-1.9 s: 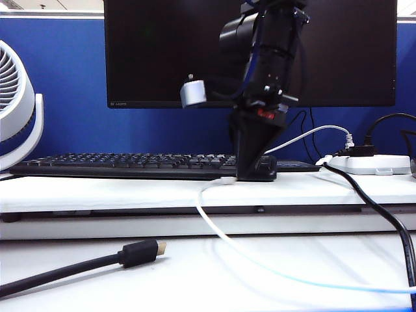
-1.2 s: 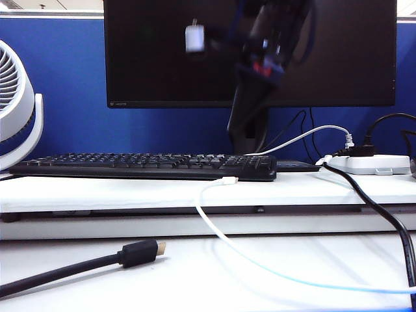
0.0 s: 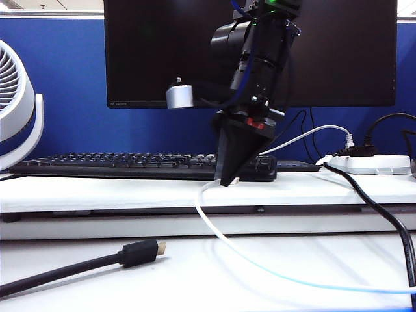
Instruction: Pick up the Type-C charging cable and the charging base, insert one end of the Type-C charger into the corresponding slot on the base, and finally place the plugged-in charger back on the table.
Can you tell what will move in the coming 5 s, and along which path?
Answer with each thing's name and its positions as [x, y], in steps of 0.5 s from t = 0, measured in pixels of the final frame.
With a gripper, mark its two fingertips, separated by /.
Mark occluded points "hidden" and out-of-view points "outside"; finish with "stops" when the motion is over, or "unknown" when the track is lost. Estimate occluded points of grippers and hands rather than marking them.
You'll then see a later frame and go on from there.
white Type-C charging cable: [266, 263] [266, 265] [266, 251] [275, 202] [292, 135] hidden hidden hidden hidden hidden hidden
robot's right gripper: [220, 190]/[215, 185] [225, 191]/[220, 186] [227, 190]/[226, 189] [247, 100]/[248, 101] outside outside stops

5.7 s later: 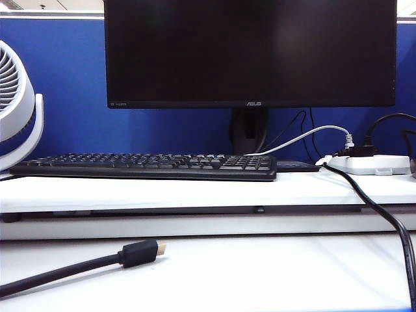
white Type-C charging cable: hidden [409, 51] [411, 53] [413, 57] [406, 62] [408, 68] [406, 73] [401, 80] [403, 77] [405, 71] [385, 94]

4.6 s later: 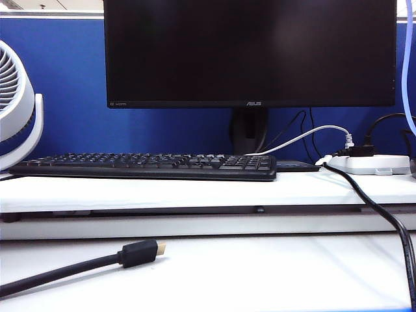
white Type-C charging cable: [405, 70] [383, 97] [349, 136] [316, 154] [307, 183] [306, 194] stops
white charging base: hidden hidden [204, 25] [194, 143] [190, 172] stops
robot's left gripper: outside outside [225, 32]/[240, 8] [199, 179]/[212, 175] [194, 178]/[213, 181] [195, 57]/[195, 57] outside outside outside outside outside

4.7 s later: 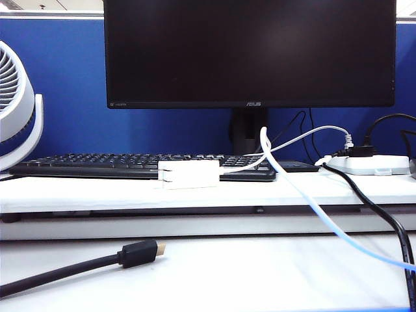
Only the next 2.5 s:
robot's left gripper: outside [66, 48]/[66, 47] outside outside outside outside

